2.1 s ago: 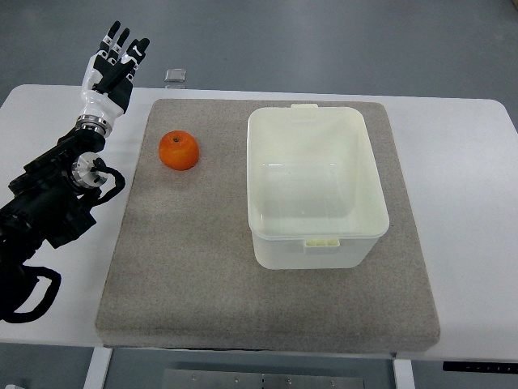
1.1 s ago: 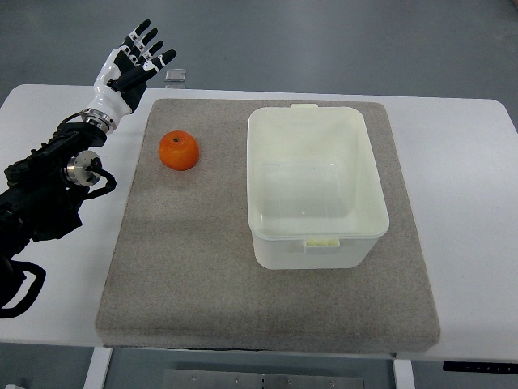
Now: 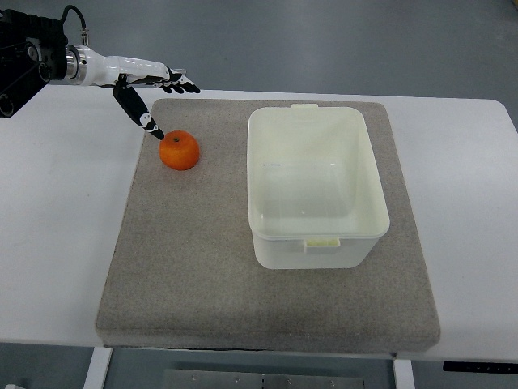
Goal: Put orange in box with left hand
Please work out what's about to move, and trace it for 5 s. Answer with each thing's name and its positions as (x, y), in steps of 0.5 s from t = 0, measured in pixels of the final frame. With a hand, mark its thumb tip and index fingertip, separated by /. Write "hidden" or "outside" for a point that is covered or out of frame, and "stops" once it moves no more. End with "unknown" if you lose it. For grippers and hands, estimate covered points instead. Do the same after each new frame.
orange: (179, 151) (179, 151) (179, 151) (178, 151) (177, 152) (173, 154) (170, 156) (173, 146) (188, 126) (219, 99) (260, 100)
black and white robot hand: (163, 138)/(199, 92) (155, 155)/(203, 117) (150, 167)/(201, 133) (152, 170)/(199, 139) (155, 169)/(197, 141) (158, 171)/(195, 147) (158, 177)/(193, 154) (163, 168)/(196, 143) (179, 150)/(213, 123) (207, 126)/(246, 95) (248, 130)/(292, 96)

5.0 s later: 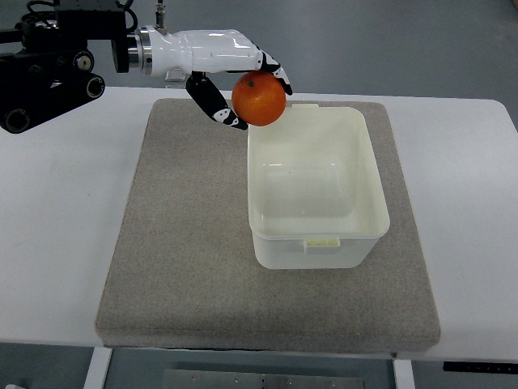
orange: (259, 98) (274, 128) (290, 159) (301, 168) (309, 150) (321, 146) (335, 149) (344, 168) (327, 168) stops
white plastic box: (315, 187) (315, 188) (315, 188) (318, 188) (322, 188) (322, 188) (323, 188) stops
black and white robot hand: (247, 128)/(291, 94) (261, 157)/(307, 126) (275, 185)/(322, 158) (285, 193)/(334, 167) (293, 177)/(342, 148) (307, 173)/(354, 142) (317, 175)/(368, 137) (307, 180)/(375, 127) (284, 154)/(347, 96) (208, 85)/(256, 27) (179, 63)/(201, 0)

